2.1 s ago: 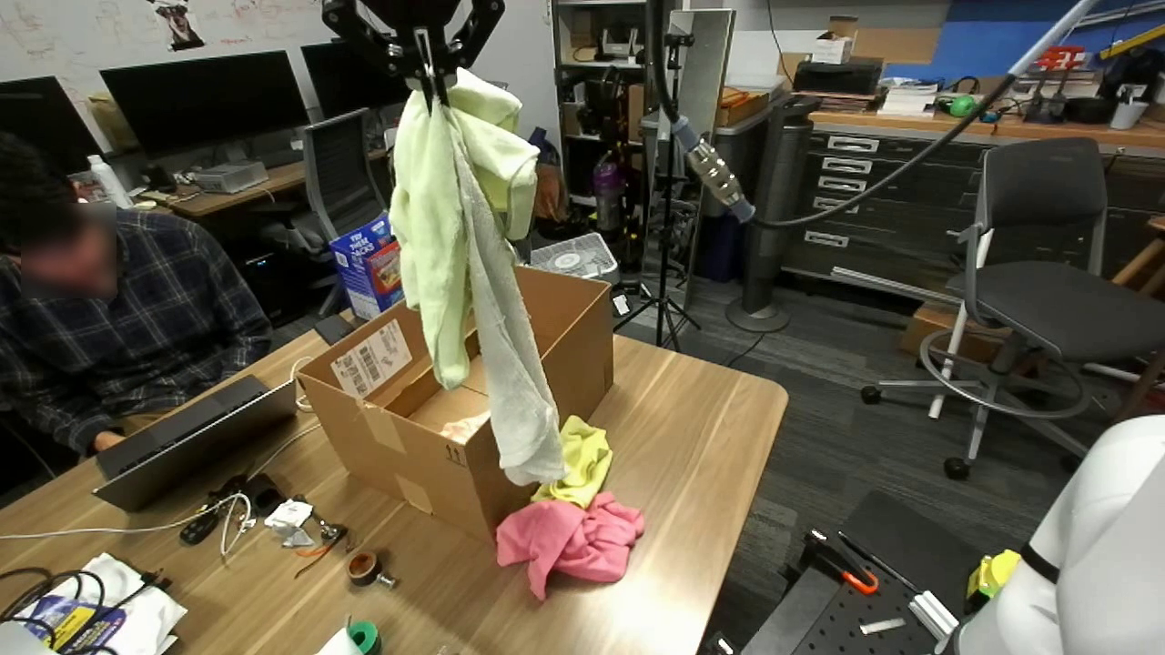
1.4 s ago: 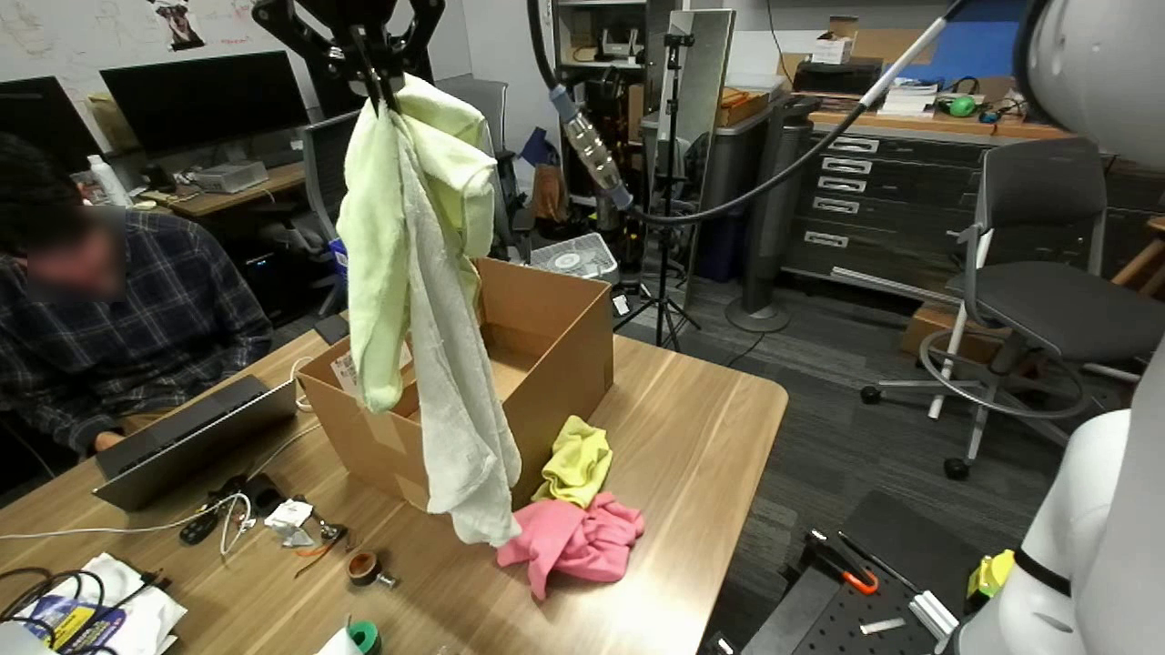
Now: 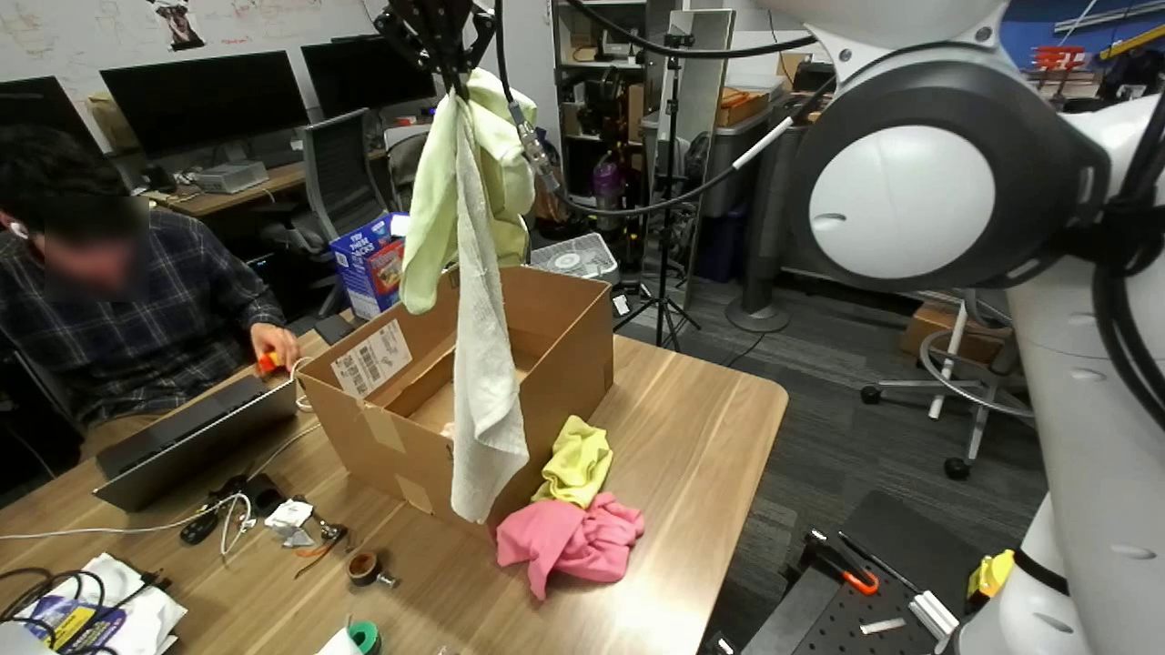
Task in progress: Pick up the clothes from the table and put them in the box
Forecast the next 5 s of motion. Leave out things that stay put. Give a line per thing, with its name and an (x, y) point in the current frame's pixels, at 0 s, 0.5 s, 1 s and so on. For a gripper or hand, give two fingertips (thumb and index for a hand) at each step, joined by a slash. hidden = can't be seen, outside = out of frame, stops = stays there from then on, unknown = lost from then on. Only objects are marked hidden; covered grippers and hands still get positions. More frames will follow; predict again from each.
light green cloth: (466, 182) (475, 187) (477, 195) (457, 213) (437, 261) hidden hidden hidden hidden hidden hidden
white towel: (484, 346) (509, 325) (523, 317) (514, 327) (503, 349) (508, 415) (512, 442) stops
red water bottle: hidden hidden hidden (113, 353) (119, 338) (120, 340) (107, 312) (87, 263) (65, 216) (39, 178) (34, 165)
hand on the left: outside outside outside (49, 320)/(84, 328) (60, 302)/(89, 306) (48, 283)/(77, 303) (41, 271)/(67, 293) (41, 265)/(62, 281) (40, 260)/(58, 271) outside outside
hand on the right: (260, 358)/(280, 366) (296, 347)/(325, 343) (240, 340)/(257, 340) (113, 337)/(97, 355) (122, 319)/(89, 341) (122, 322)/(94, 344) (110, 293)/(86, 307) (94, 244)/(71, 246) (72, 207)/(46, 198) (44, 201)/(5, 186) (44, 190)/(3, 178)
gripper: (467, 98)/(464, 98) (484, 105)/(481, 105) (475, 118)/(471, 118) (449, 135)/(446, 135) (410, 158)/(405, 159) (454, 165)/(407, 180) (509, 132)/(440, 159) (560, 84)/(492, 103) (569, 81)/(509, 95) (612, 108)/(566, 127) (652, 134)/(622, 163)

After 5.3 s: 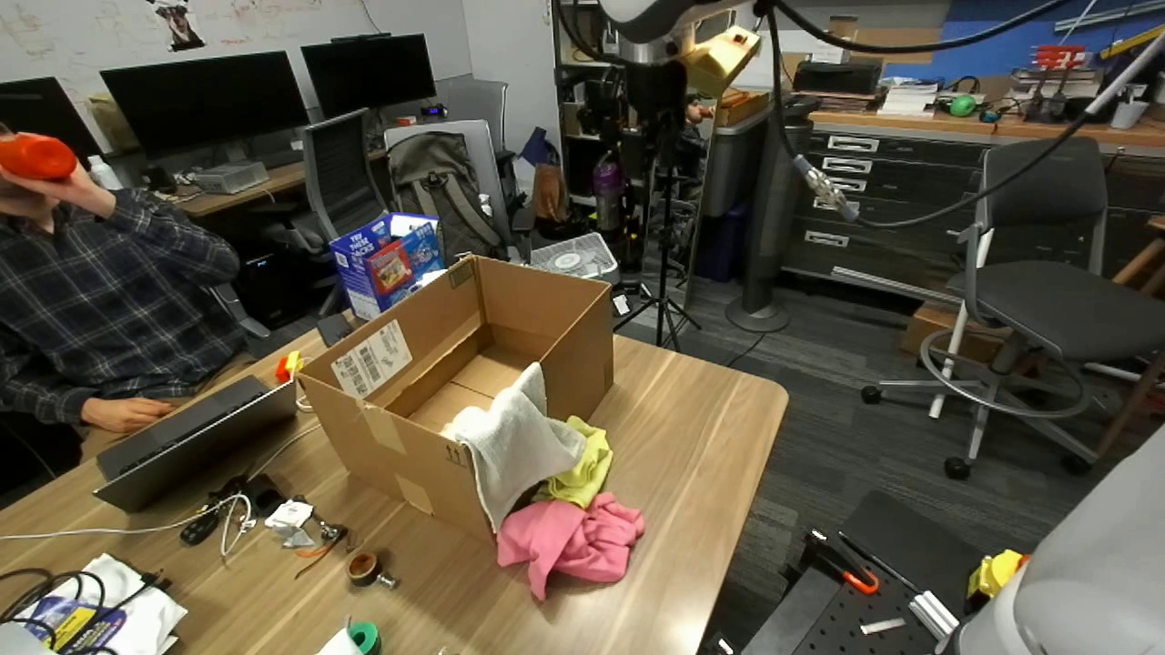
red water bottle: (31, 156) (53, 202) (106, 313) (112, 333) (109, 334) (115, 330) (122, 327) (129, 325) stops
hand on the left: outside outside outside (46, 300)/(81, 306) (54, 289)/(83, 288) (58, 285)/(91, 284) (69, 285)/(103, 283) (80, 284)/(115, 282) stops
hand on the right: (44, 182)/(2, 173) (62, 201)/(35, 177) (118, 287)/(96, 295) (117, 314)/(94, 336) (122, 320)/(93, 348) (123, 310)/(93, 337) (113, 292)/(85, 317) (103, 274)/(77, 298) stops
gripper: (671, 165)/(647, 195) (703, 225)/(686, 261) (702, 278)/(687, 320) (675, 317)/(657, 364) (678, 342)/(660, 391) (662, 364)/(642, 412) (633, 391)/(608, 437) (611, 410)/(582, 452) (604, 423)/(581, 468) (597, 429)/(585, 479) (580, 451)/(572, 507)

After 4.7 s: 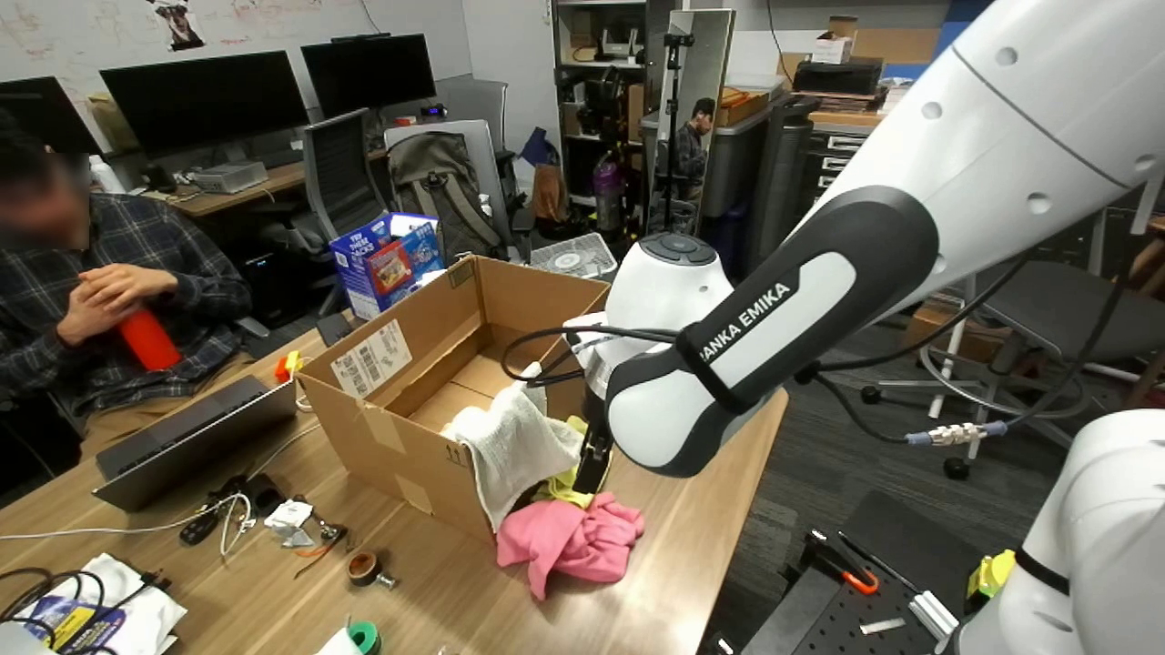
white towel: (512, 442) (512, 442) (512, 442) (511, 442) (511, 441) (510, 440) (510, 439) (510, 437) (510, 435) (506, 427) (500, 419)
hand on the left: (86, 284)/(120, 280) (87, 286)/(122, 282) (86, 286)/(121, 282) (85, 286)/(120, 282) (84, 289)/(117, 286) (81, 291)/(114, 290) (74, 296)/(107, 296) (56, 302)/(87, 305) (58, 300)/(89, 304) (51, 303)/(83, 307) (45, 306)/(77, 310)
hand on the right: (100, 266)/(76, 289) (102, 267)/(78, 291) (101, 268)/(77, 292) (100, 269)/(76, 293) (99, 272)/(76, 295) (98, 275)/(76, 297) (90, 276)/(67, 298) (71, 282)/(47, 300) (71, 280)/(49, 298) (65, 283)/(43, 303) (59, 286)/(38, 306)
gripper: (592, 435)/(582, 487) (571, 460)/(561, 517) (534, 473)/(515, 533) (489, 440)/(461, 497) (502, 409)/(477, 462) (522, 389)/(497, 438) (525, 387)/(501, 435) (519, 401)/(508, 421) (516, 408)/(515, 410) (507, 399)/(506, 400) (483, 374)/(482, 375)

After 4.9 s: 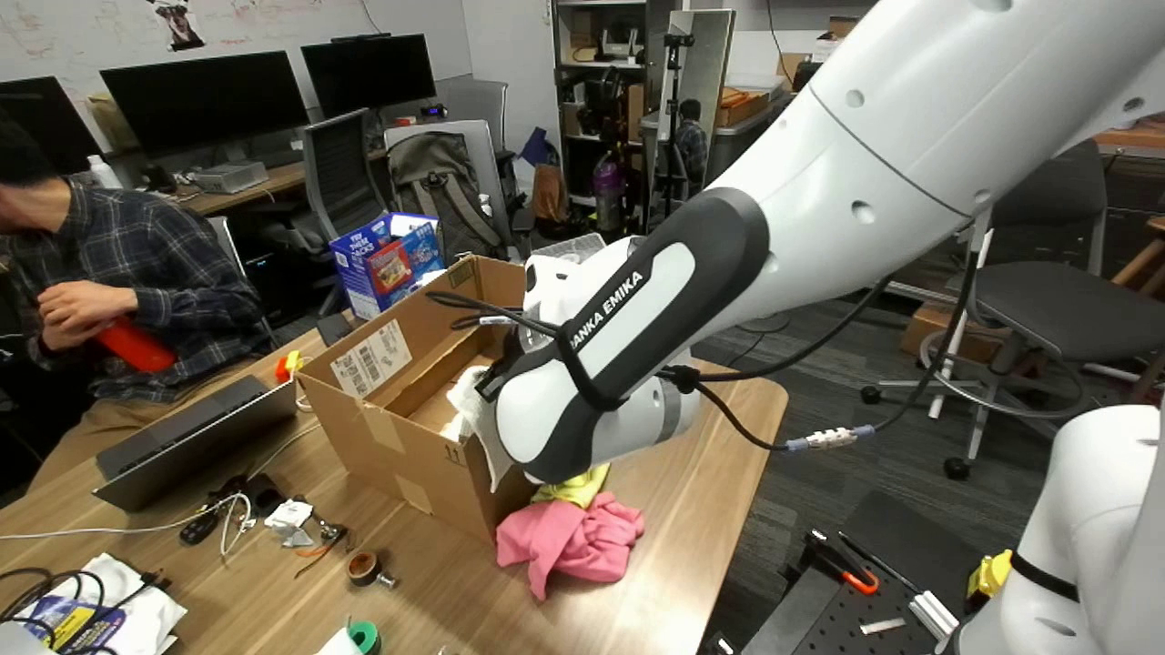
white towel: (502, 422) (495, 411) (488, 400) (476, 394) (464, 387) (449, 380) (424, 368) (413, 342) (388, 299) (401, 281) (415, 262)
red water bottle: (120, 337) (118, 338) (118, 338) (122, 336) (126, 333) (118, 323) (57, 277) (0, 214) (0, 186) (2, 217) (4, 247)
hand on the left: (46, 306)/(78, 309) (44, 306)/(75, 311) (44, 306)/(75, 311) (52, 308)/(90, 318) (61, 310)/(106, 325) (58, 296)/(104, 316) (24, 242)/(53, 258) outside outside outside outside
hand on the right: (60, 286)/(38, 306) (56, 287)/(36, 307) (56, 287)/(36, 307) (70, 286)/(60, 307) (84, 284)/(83, 307) (99, 281)/(102, 303) (117, 295)/(101, 306) (128, 346)/(106, 368) stops
gripper: (488, 380)/(486, 382) (473, 357)/(472, 358) (458, 341)/(457, 341) (445, 320)/(443, 320) (434, 293)/(432, 293) (409, 271)/(407, 271) (379, 243)/(377, 242) (370, 204)/(368, 204) (347, 130)/(344, 129) (352, 77)/(350, 76) (373, 96)/(370, 95)

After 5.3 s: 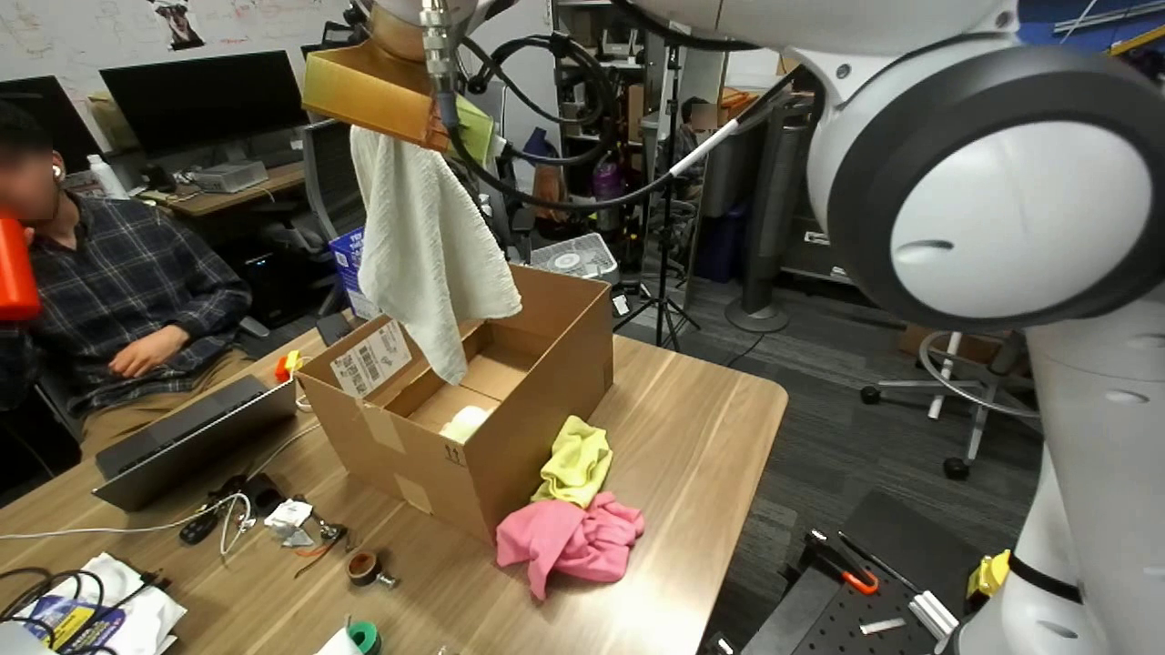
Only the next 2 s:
white towel: (424, 249) (451, 341) (475, 420) stops
hand on the right: (131, 346)/(109, 368) (132, 355)/(112, 375) (134, 368)/(115, 385) (138, 390)/(120, 407) (137, 393)/(118, 411)
gripper: (395, 102)/(393, 101) (444, 123)/(411, 114) (510, 180)/(442, 176) (570, 238)/(506, 249) (617, 251)/(559, 266)

